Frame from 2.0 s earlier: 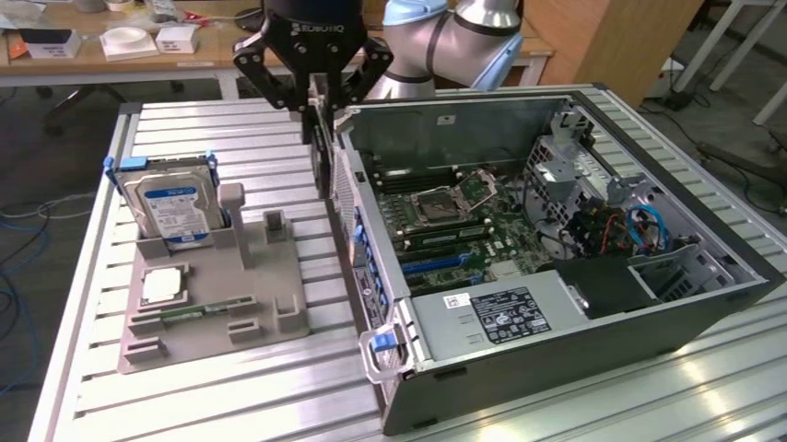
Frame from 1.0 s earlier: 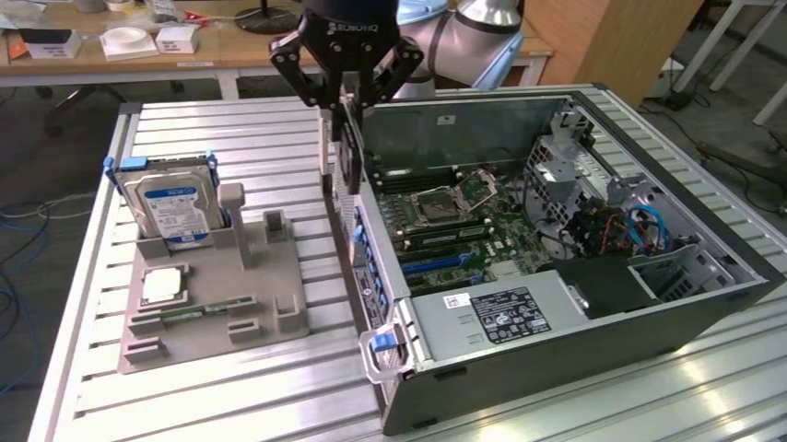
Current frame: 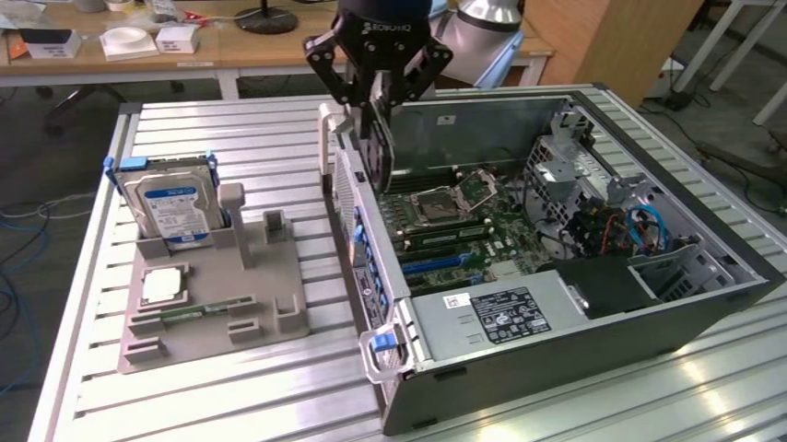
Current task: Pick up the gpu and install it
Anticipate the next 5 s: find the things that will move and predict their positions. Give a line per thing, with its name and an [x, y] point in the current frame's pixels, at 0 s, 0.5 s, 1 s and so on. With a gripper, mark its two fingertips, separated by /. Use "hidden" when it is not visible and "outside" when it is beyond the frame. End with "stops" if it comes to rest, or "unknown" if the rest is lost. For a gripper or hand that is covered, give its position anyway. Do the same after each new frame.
graphics card: [378, 138] [392, 136] [405, 134] [417, 133] [429, 132] [440, 131] [450, 130] [460, 129] [469, 128] [478, 128] [483, 127]
gripper: [378, 135]/[362, 136] [391, 134]/[375, 135] [403, 133]/[388, 134] [416, 132]/[401, 133] [428, 131]/[413, 132] [439, 130]/[425, 131] [449, 129]/[436, 130] [460, 128]/[446, 129] [470, 127]/[457, 128] [480, 127]/[467, 127] [487, 126]/[474, 127]

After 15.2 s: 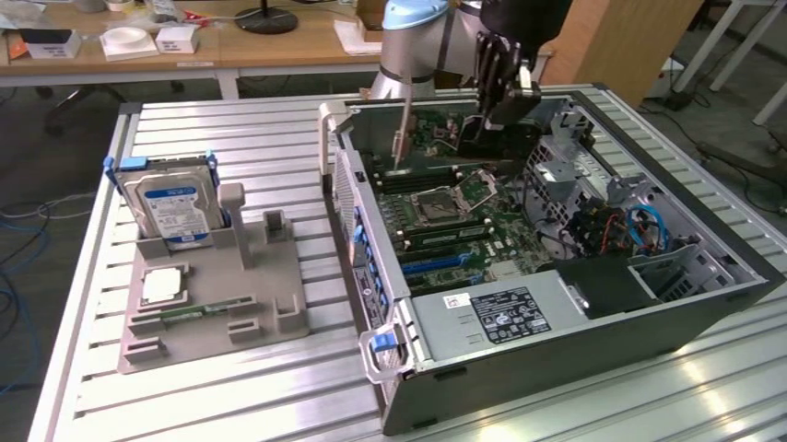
graphics card: [469, 134] [469, 135] [470, 136] [472, 138] [478, 140] [484, 141] [484, 147] [482, 152] [479, 158] [476, 163] [472, 169]
gripper: [480, 134]/[483, 144] [479, 135]/[484, 144] [479, 136]/[484, 144] [478, 137]/[485, 146] [486, 138]/[492, 147] [492, 140]/[499, 149] [491, 145]/[498, 154] [489, 151]/[496, 160] [486, 157]/[493, 165] [484, 162]/[491, 171] [480, 168]/[486, 177]

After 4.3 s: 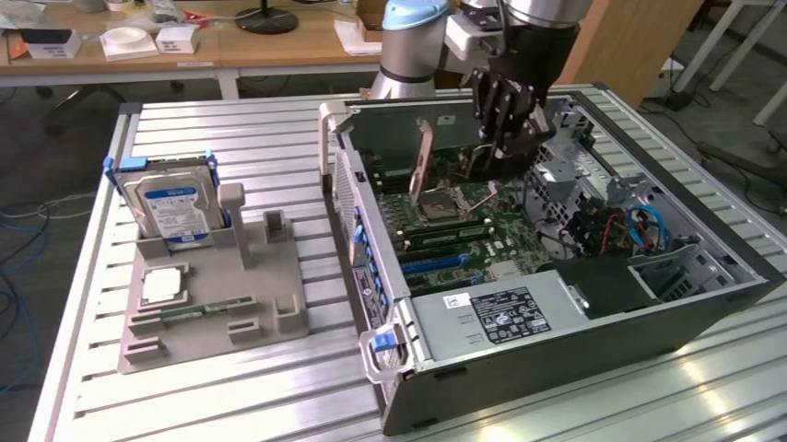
graphics card: [477, 161] [473, 166] [469, 172] [466, 177] [462, 182] [459, 187] [457, 192] [456, 197] [455, 201] stops
gripper: [485, 160]/[492, 168] [482, 166]/[488, 175] [478, 172]/[483, 181] [474, 178]/[480, 186] [469, 183]/[474, 192] [468, 186]/[473, 195] [467, 190]/[471, 199] [464, 196]/[468, 205] [462, 200]/[467, 210] stops

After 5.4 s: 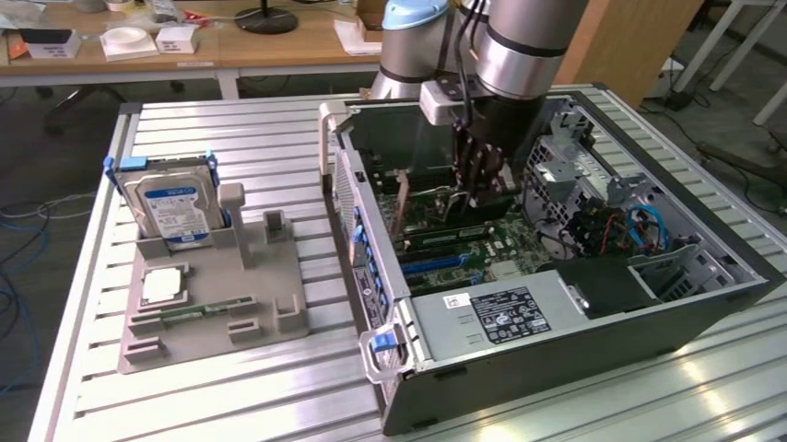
graphics card: [454, 205] [454, 207] [454, 209] [454, 211] [454, 214] [453, 216] [451, 219] [450, 221] stops
gripper: [463, 205]/[468, 215] [464, 207]/[469, 217] [462, 209]/[467, 218] [462, 211]/[468, 221] [463, 214]/[468, 223] [463, 217]/[467, 226] [461, 219]/[466, 229] [460, 221]/[464, 231] stops

